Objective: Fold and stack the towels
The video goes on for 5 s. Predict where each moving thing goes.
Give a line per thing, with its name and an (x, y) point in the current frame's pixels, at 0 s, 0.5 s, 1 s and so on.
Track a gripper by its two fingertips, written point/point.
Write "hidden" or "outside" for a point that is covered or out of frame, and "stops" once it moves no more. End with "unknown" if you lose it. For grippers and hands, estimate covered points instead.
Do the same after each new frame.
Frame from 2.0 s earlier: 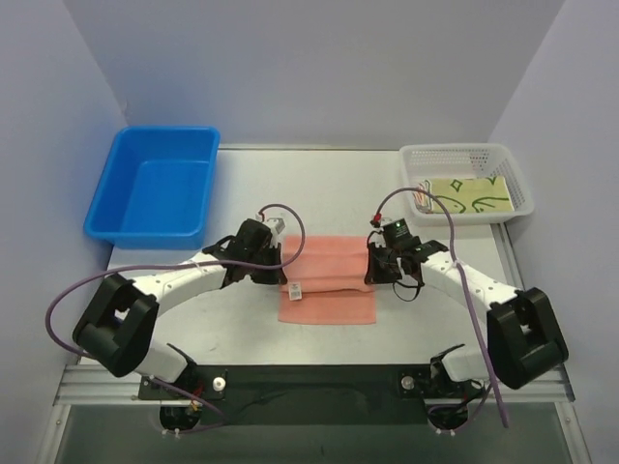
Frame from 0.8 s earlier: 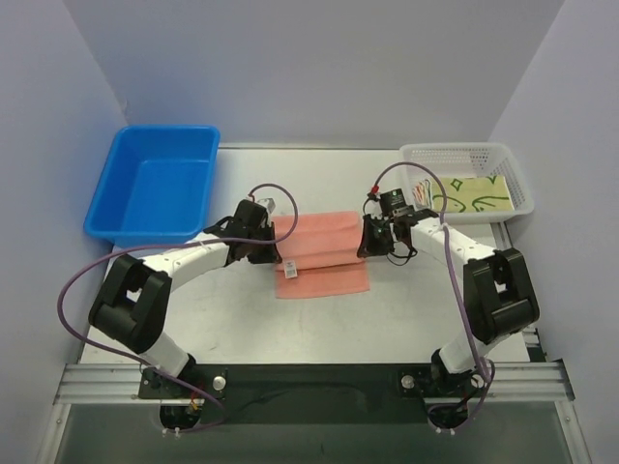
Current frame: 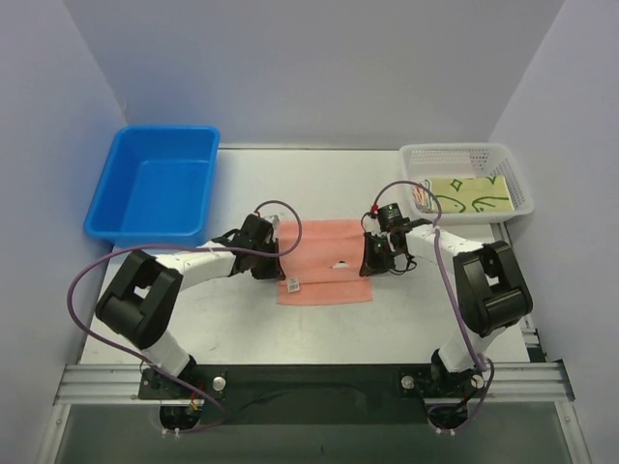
pink panda towel: (324, 262) (324, 263) (325, 266) (325, 270) (326, 271) (326, 271) (320, 290) (315, 296) (317, 278) (322, 258) (323, 255)
robot's left gripper: (282, 276)/(282, 276) (281, 269)/(281, 269) (281, 265)/(281, 265) (279, 284)/(283, 284) (268, 294)/(288, 295) (291, 253)/(306, 253) (279, 319)/(291, 322) (264, 312)/(284, 313) (267, 295)/(286, 295) (268, 259)/(292, 255) (265, 270)/(286, 258)
robot's right gripper: (363, 273)/(363, 273) (364, 267)/(364, 267) (365, 263)/(365, 263) (363, 281)/(368, 282) (366, 297)/(374, 296) (358, 259)/(365, 259) (361, 307)/(368, 306) (356, 296)/(362, 295) (339, 281)/(344, 280) (345, 248)/(352, 248) (351, 269)/(371, 274)

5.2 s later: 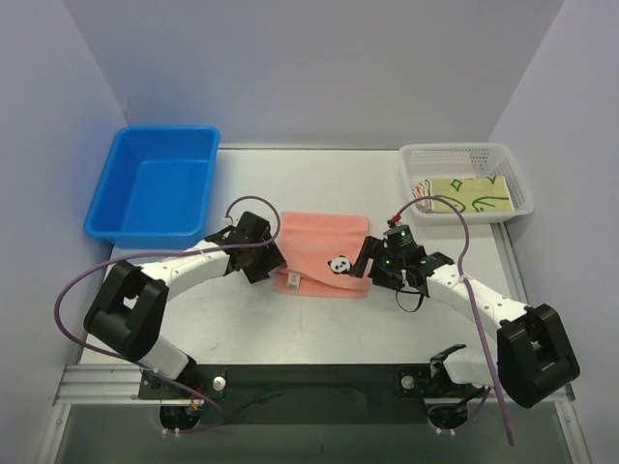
robot's left gripper: (268, 276)/(286, 263) (280, 265)/(285, 262) (285, 267)/(286, 266) stops
robot's right gripper: (352, 272)/(371, 278) (353, 273)/(369, 281) (361, 279)/(371, 287) (364, 284)/(369, 288) (362, 276)/(368, 280) (361, 277)/(367, 281) (356, 278)/(362, 281) (359, 284)/(367, 286) (360, 281)/(366, 283) (361, 288)/(366, 290) (364, 285)/(365, 286)

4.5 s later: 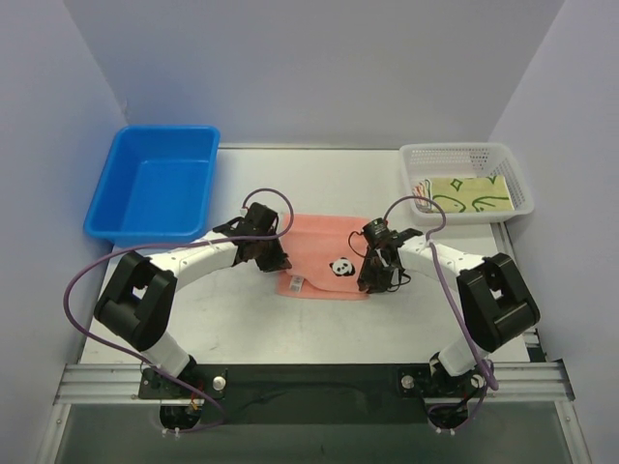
pink panda towel: (324, 256) (325, 256) (325, 256) (326, 256) (324, 258) (322, 260) (320, 262) (316, 264) (314, 267) (316, 275) (311, 278)
robot's left gripper: (288, 266)/(290, 266) (288, 266)/(290, 266) (288, 265)/(290, 265) (290, 233)/(291, 232) (278, 280)/(279, 280) (280, 288)/(282, 288) (264, 290)/(279, 286) (295, 258)/(306, 256) (290, 306)/(292, 305) (283, 313)/(287, 313) (278, 255)/(290, 251)
robot's right gripper: (361, 288)/(366, 290) (364, 285)/(365, 286) (364, 282)/(364, 282) (369, 249)/(369, 249) (369, 284)/(369, 284) (367, 293)/(367, 293) (366, 289)/(375, 294) (358, 273)/(361, 274) (356, 293)/(357, 294) (364, 300)/(365, 301) (334, 235)/(347, 242)

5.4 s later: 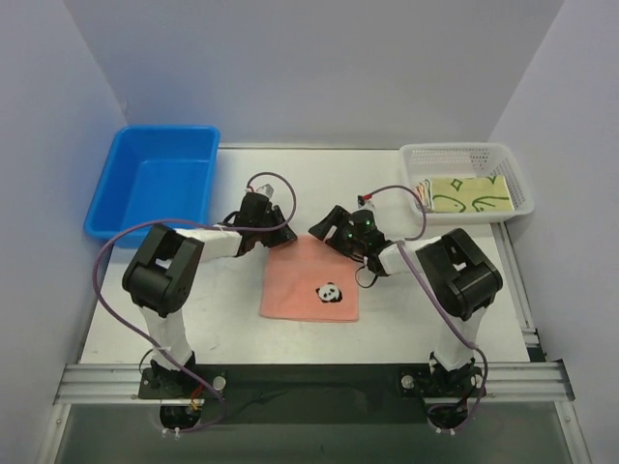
pink panda towel: (311, 278) (312, 277) (312, 277) (314, 277) (320, 277) stops
robot's left gripper: (290, 238)/(296, 235) (285, 238)/(288, 236) (277, 232)/(284, 229) (282, 261)/(287, 259) (275, 273)/(279, 269) (261, 231)/(283, 227) (271, 241)/(287, 245) (272, 238)/(285, 241) (272, 238)/(286, 241) (272, 237)/(287, 241) (274, 230)/(288, 232)
robot's right gripper: (315, 231)/(329, 239) (340, 225)/(351, 235) (341, 219)/(352, 228) (324, 243)/(335, 251) (347, 238)/(356, 246) (352, 222)/(366, 224) (364, 234)/(377, 233) (363, 236)/(374, 235) (360, 235)/(369, 233) (363, 238)/(363, 238) (363, 238)/(363, 238)

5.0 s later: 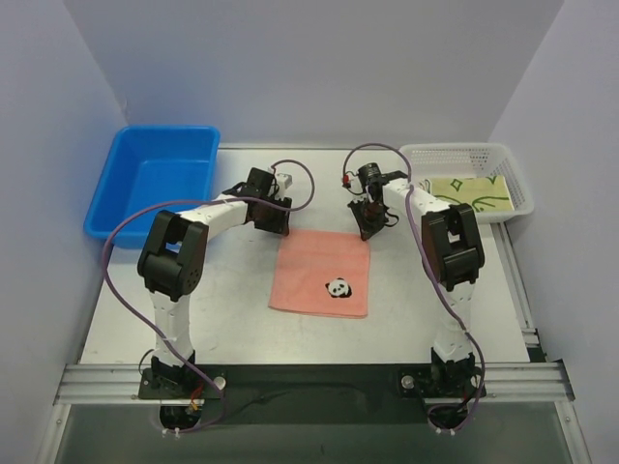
pink panda towel: (321, 274) (321, 274) (321, 274) (320, 273) (319, 273) (319, 268) (321, 258) (323, 257) (322, 267) stops
robot's left gripper: (275, 230)/(289, 232) (280, 229)/(289, 231) (284, 228)/(292, 230) (282, 228)/(291, 230) (283, 228)/(284, 229) (278, 228)/(279, 228) (277, 212)/(278, 213) (274, 233)/(275, 233) (276, 269)/(278, 269) (273, 271)/(275, 271) (273, 262)/(275, 262)
robot's right gripper: (363, 238)/(363, 238) (363, 238)/(363, 238) (363, 238)/(363, 238) (363, 238)/(363, 238) (363, 238)/(363, 238) (362, 233)/(362, 233) (366, 208)/(366, 208) (369, 231)/(369, 231) (370, 251)/(370, 251) (367, 263)/(367, 263) (368, 262)/(368, 262)

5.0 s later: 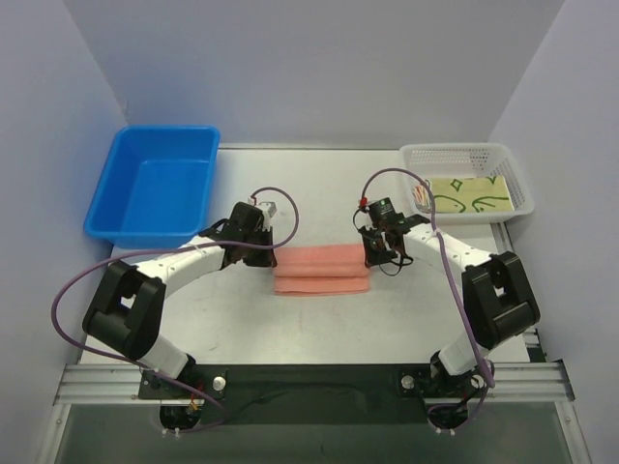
pink panda towel: (321, 270) (327, 271) (327, 271) (326, 277) (321, 281) (312, 283) (309, 283) stops
robot's left gripper: (273, 263)/(275, 263) (256, 271)/(281, 273) (283, 250)/(304, 250) (285, 288)/(297, 287) (272, 293)/(290, 290) (281, 290)/(289, 289) (272, 294)/(280, 291) (287, 252)/(302, 246) (276, 261)/(285, 255) (271, 253)/(280, 248) (267, 302)/(273, 298)
robot's right gripper: (368, 262)/(368, 262) (365, 278)/(378, 275) (362, 254)/(370, 254) (359, 287)/(364, 289) (358, 284)/(366, 288) (340, 282)/(346, 286) (339, 283)/(347, 289) (316, 236)/(330, 244) (331, 243)/(340, 253) (330, 243)/(341, 249) (325, 279)/(334, 286)

